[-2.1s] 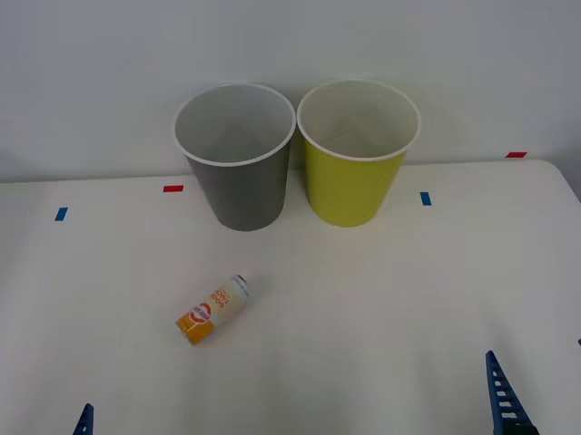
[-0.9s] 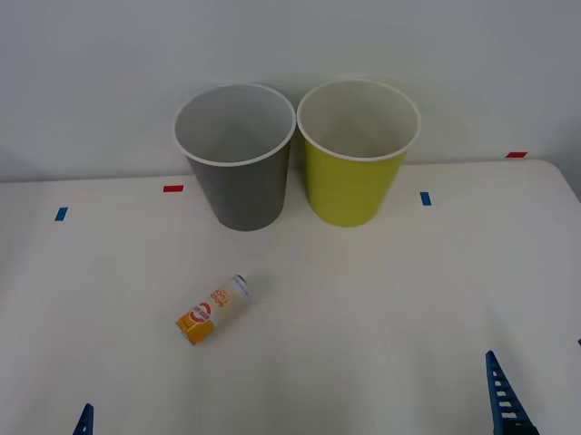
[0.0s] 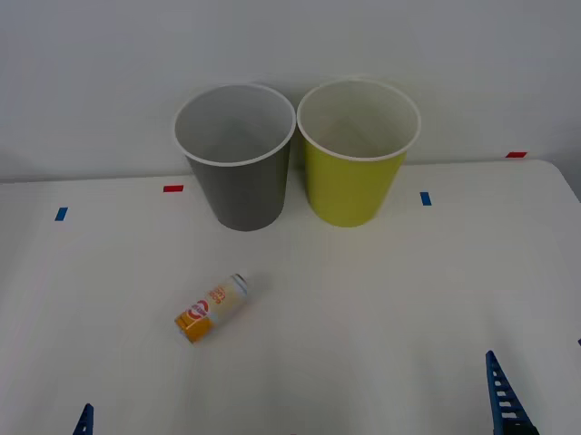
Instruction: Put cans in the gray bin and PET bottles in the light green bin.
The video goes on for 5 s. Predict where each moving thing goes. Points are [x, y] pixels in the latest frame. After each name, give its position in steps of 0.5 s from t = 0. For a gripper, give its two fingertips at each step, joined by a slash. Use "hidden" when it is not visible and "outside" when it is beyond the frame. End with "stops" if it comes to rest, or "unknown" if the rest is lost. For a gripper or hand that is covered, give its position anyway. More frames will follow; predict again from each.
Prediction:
robot's left gripper: [84, 410]/outside [91, 418]/[9, 410] [106, 418]/[34, 393] [135, 391]/[76, 354] [151, 368]/[99, 326] [159, 359]/[113, 311] [188, 345]/[148, 296] [190, 346]/[152, 296] [207, 343]/[167, 295] [217, 325]/[177, 280] [235, 323]/[196, 278]

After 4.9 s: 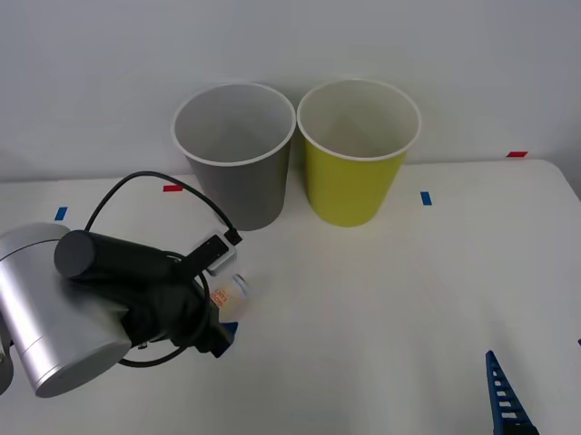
orange and white drink can: [212, 308] [212, 308] [212, 308] [212, 308] [212, 308] [212, 308] [215, 311] [217, 317] [218, 309] [228, 286] [237, 263]
robot's left gripper: [233, 324]/[194, 278] [239, 314]/[201, 273] [252, 314]/[211, 277] [253, 314]/[210, 283] [259, 313]/[214, 286] [260, 313]/[215, 288] [250, 306]/[223, 292] [233, 300]/[232, 300] [235, 294]/[234, 293] [244, 269]/[243, 269] [257, 236]/[256, 235]

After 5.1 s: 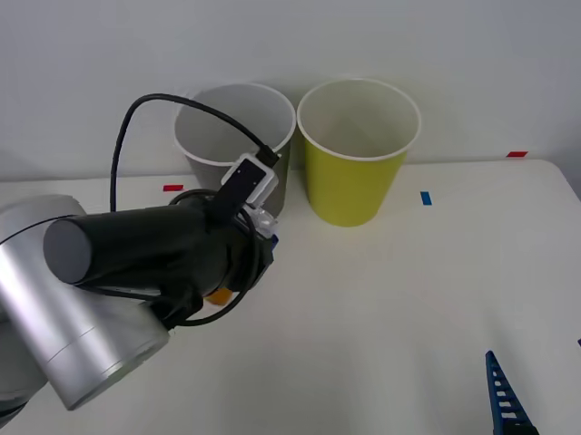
orange and white drink can: [240, 257] [227, 201] [191, 149] [151, 93] [149, 34] [183, 20] [222, 36] [244, 47] [245, 93] [247, 168] hidden
robot's left gripper: [263, 228]/[262, 227] [257, 163]/[255, 163] [208, 106]/[206, 105] [158, 60]/[156, 60] outside outside outside [257, 14]/[255, 13] [271, 21]/[230, 7] [262, 36]/[197, 15] [203, 82]/[135, 60]

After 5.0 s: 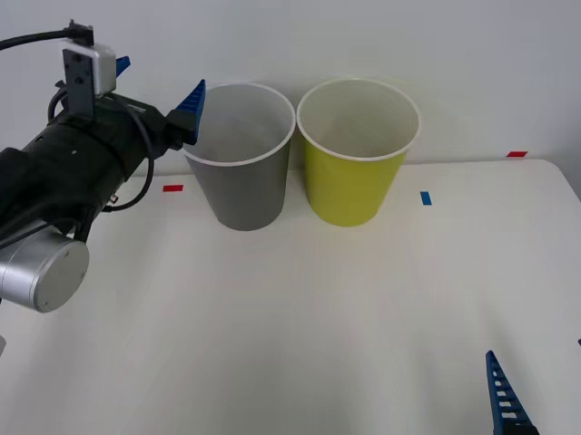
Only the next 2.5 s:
robot's left gripper: [203, 82]/[135, 60] [152, 166]/[83, 150] [126, 244]/[55, 235] [121, 329]/[47, 323] [101, 378]/[21, 376] [95, 406]/[10, 407]

